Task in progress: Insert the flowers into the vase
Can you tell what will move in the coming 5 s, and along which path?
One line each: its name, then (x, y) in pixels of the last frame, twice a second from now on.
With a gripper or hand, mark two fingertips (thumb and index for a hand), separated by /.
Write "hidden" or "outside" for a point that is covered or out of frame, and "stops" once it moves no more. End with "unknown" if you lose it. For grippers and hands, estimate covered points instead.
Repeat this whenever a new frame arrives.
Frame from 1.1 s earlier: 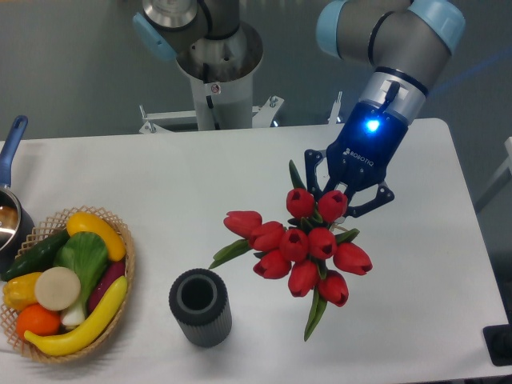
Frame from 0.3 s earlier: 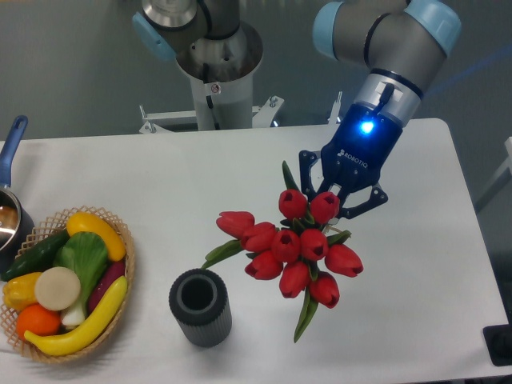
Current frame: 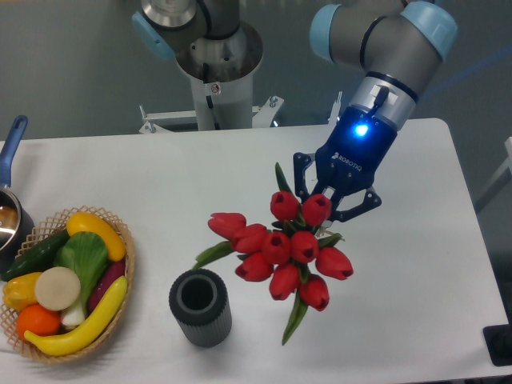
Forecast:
red tulip bouquet: (281, 250) (236, 226) (183, 208) (165, 230) (147, 253) (158, 273) (165, 285) (166, 294) stops
gripper: (311, 239)/(298, 231) (269, 243)/(257, 233) (216, 240)/(206, 228) (179, 257)/(171, 245) (177, 271)/(170, 259) (186, 291)/(178, 278) (191, 294)/(183, 280) (191, 298)/(183, 283) (202, 308)/(181, 272) (237, 296)/(204, 251) (266, 263)/(229, 227)

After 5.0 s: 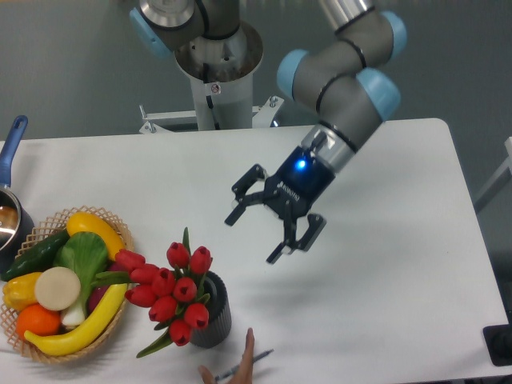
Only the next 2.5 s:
red tulip bouquet: (168, 292) (168, 292) (160, 308) (161, 317) (168, 320) (174, 323)
dark gray ribbed vase: (200, 308) (200, 308) (195, 321) (196, 329) (201, 333) (206, 336)
thin gray pen: (243, 365) (228, 339) (226, 344) hidden hidden hidden
human hand: (202, 367)/(250, 330) (183, 345)/(237, 308) (180, 357)/(224, 316) outside outside outside
gripper: (266, 263)/(229, 227) (319, 224)/(278, 200) (382, 207)/(333, 189) (370, 211)/(324, 187) (327, 216)/(296, 182) (292, 220)/(265, 184)

